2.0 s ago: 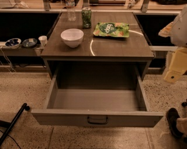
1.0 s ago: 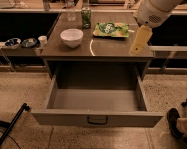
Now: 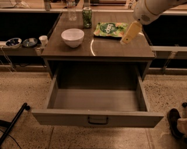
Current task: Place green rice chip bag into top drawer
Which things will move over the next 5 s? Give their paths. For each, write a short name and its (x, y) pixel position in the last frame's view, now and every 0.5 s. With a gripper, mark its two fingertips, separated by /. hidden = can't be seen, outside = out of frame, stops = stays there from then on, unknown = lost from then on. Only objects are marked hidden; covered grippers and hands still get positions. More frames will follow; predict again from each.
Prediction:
robot gripper: (122, 43)/(131, 8) (117, 37)/(130, 5) (116, 35)/(130, 7) (115, 35)/(128, 13) (113, 38)/(124, 20) (112, 38)/(119, 25) (111, 37)/(115, 29) (112, 35)/(114, 31) (112, 34)/(114, 31) (114, 35)/(115, 32) (116, 38)/(117, 35)

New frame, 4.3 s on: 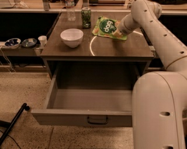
green rice chip bag: (110, 28) (111, 30) (111, 31) stops
robot gripper: (113, 34)/(115, 31) (115, 37)/(116, 34) (117, 39)/(117, 37) (118, 41)/(118, 39) (117, 42)/(117, 39) (117, 50)/(125, 25) (117, 52)/(125, 26) (117, 45)/(123, 29) (118, 42)/(123, 31) (119, 40)/(122, 32) (119, 40)/(119, 37)

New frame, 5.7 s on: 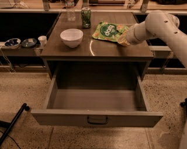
green rice chip bag: (111, 32) (112, 34) (112, 37) (113, 37) stops
robot gripper: (118, 42)/(118, 39) (118, 42)/(118, 37) (120, 41)/(120, 35) (122, 48)/(122, 44) (122, 48)/(122, 43) (120, 56)/(124, 32) (119, 53)/(122, 30) (119, 51)/(121, 31) (119, 49)/(121, 31) (121, 47)/(121, 35) (120, 47)/(122, 36)

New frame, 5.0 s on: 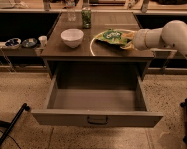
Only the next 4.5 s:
green rice chip bag: (114, 37) (113, 43) (114, 54) (114, 67) (110, 79) (106, 90) (103, 94) (103, 94) (103, 95) (104, 99)
robot gripper: (120, 47)/(122, 36) (120, 49)/(121, 38) (121, 65)/(123, 55) (122, 84)/(124, 74) (118, 92)/(119, 83) (115, 101)/(115, 93) (112, 104)/(111, 95) (112, 105)/(111, 95) (114, 110)/(110, 93) (118, 114)/(113, 82)

